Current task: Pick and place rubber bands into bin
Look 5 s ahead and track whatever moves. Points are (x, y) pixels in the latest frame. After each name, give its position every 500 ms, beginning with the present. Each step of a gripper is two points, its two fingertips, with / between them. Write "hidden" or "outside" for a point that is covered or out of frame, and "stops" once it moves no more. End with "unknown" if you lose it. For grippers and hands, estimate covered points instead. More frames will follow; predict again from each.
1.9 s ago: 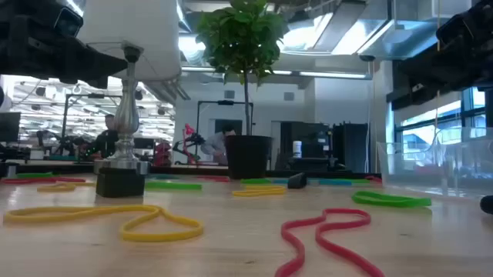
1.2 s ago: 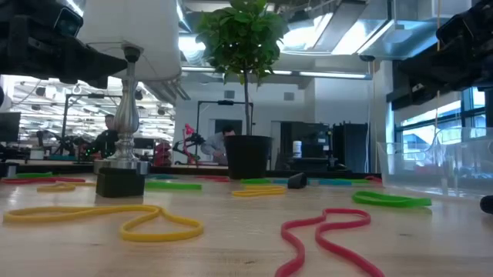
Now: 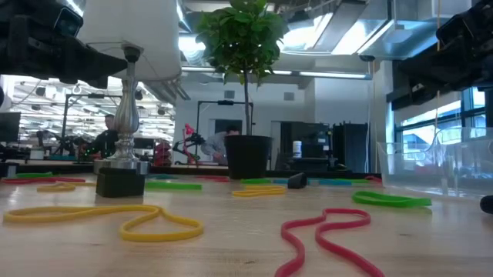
small black block: (118, 176) (118, 176) (118, 176) (118, 176) (118, 176) (117, 176) (117, 176) (116, 176) (190, 100) (264, 80) (318, 86)
robot's left gripper: (126, 65)/(126, 65) (126, 65)/(126, 65) (126, 65)/(126, 65) (127, 60)/(127, 60) (128, 54)/(128, 54) (134, 110)/(133, 109) (118, 164)/(116, 168) (121, 178)/(121, 179) (202, 99)/(202, 99) (275, 80)/(275, 80) (337, 80)/(338, 80)

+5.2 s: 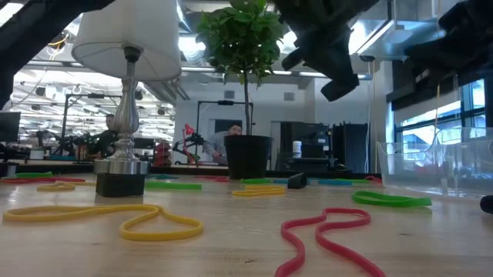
small black block: (340, 88) (351, 68) (316, 54) (267, 35) (252, 27) (246, 21) (242, 16) (243, 12) (243, 11) (251, 12) (270, 14)
robot's left gripper: (349, 82)/(349, 82) (359, 61)/(359, 61) (324, 52)/(324, 52) (274, 32)/(274, 31) (247, 7)/(247, 7) (248, 7)/(248, 7) (252, 1)/(252, 1) outside (252, 0)/outside (252, 5)/outside (230, 13)/(231, 3)
robot's right gripper: (409, 46)/(407, 47) (402, 44)/(402, 44) (360, 33)/(360, 33) (314, 23)/(314, 23) outside/(257, 5) outside/(253, 7) outside/(253, 3) outside outside outside outside

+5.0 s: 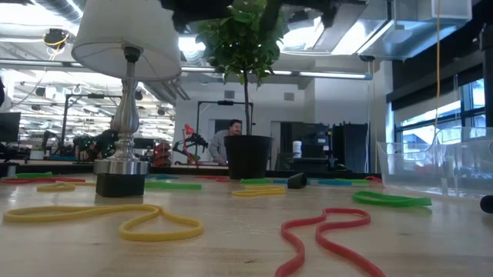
small black block: (270, 14) (380, 72) (446, 131) (458, 181) (445, 183) stops
robot's left gripper: (230, 13)/(231, 3) (196, 8)/outside (191, 15)/(191, 6) (191, 15)/(191, 7) (191, 15)/(191, 7) (191, 15)/(191, 7) (191, 14)/(191, 6) (197, 14)/(197, 9) (223, 24)/(224, 21) (167, 78)/(170, 77) (81, 139)/(91, 143)
robot's right gripper: outside (379, 60)/(379, 61) (431, 132)/(431, 132) (435, 165)/(437, 166) (436, 159)/(448, 163) (443, 125)/(457, 128) (330, 42)/(332, 47) (311, 49)/(312, 50) (355, 33)/(354, 33) (380, 65)/(379, 66) (387, 65)/(387, 66)

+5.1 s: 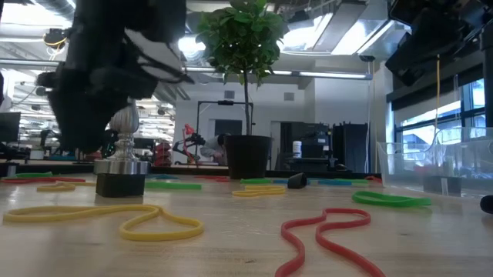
yellow rubber band: (65, 186) (65, 186) (60, 184) (121, 148) (212, 95) (241, 62) (245, 63) (242, 71) (258, 71) (307, 95) (376, 132)
robot's left gripper: (72, 149)/(87, 154) (58, 172)/(80, 176) (39, 192)/(54, 193) (89, 157)/(89, 157) (214, 51)/(214, 51) (242, 40)/(242, 40) (242, 45)/(242, 45) (242, 45)/(242, 45) (242, 53)/(246, 47) (232, 38)/(236, 34) (198, 24)/(198, 24)
robot's right gripper: (388, 65)/(387, 66) (388, 65)/(387, 66) (387, 64)/(386, 65) (384, 60)/(383, 61) (353, 27)/(351, 30) (294, 9)/(289, 21) (235, 42)/(236, 46) (231, 62)/(231, 62) (240, 71)/(240, 71) (321, 65)/(321, 65) (419, 107)/(420, 107)

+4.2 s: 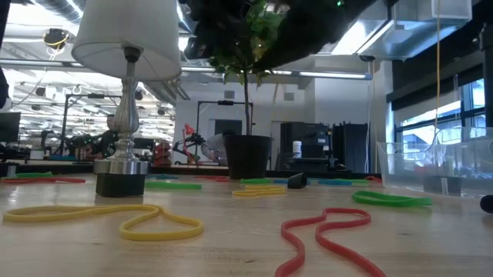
yellow rubber band: (266, 72) (335, 109) (404, 146) (444, 171) (442, 177) (441, 181) stops
robot's left gripper: (241, 55)/(247, 45) (222, 19)/(222, 19) (190, 22)/(190, 22) (177, 26)/(177, 25) (178, 18)/(178, 18) (184, 15)/(184, 15) (147, 42)/(147, 41) (26, 89)/(25, 85) outside outside outside
robot's right gripper: (259, 68)/(259, 68) (374, 76)/(374, 76) (435, 137)/(435, 137) (438, 158)/(448, 159) (418, 114)/(426, 119) (427, 90)/(428, 92) (428, 88)/(428, 90) (428, 88)/(428, 90) (427, 87)/(426, 89) (425, 86)/(425, 88) (418, 81)/(418, 83)

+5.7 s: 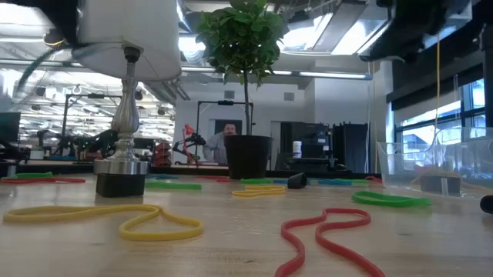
blue rubber band: (45, 63) (198, 81) (252, 59) (271, 51) (273, 50) (282, 60) (330, 53) (375, 90) (419, 127) (456, 159) (465, 167)
robot's left gripper: (81, 49)/(81, 49) (203, 35)/(203, 35) (258, 19)/(258, 19) (279, 4)/(279, 3) (279, 2)/(280, 2) (273, 4)/outside outside (195, 43)/(195, 42) (161, 55)/(161, 55) (148, 54)/(148, 54) (147, 55)/(147, 55)
robot's right gripper: (365, 53)/(365, 57) (319, 51)/(318, 66) (283, 15)/(279, 37) (261, 9)/(260, 27) (260, 23)/(260, 24) (272, 29)/(272, 29) (328, 32)/(328, 32) (395, 74)/(395, 74) (450, 125)/(450, 125) (447, 159)/(447, 159) (443, 163)/(454, 163)

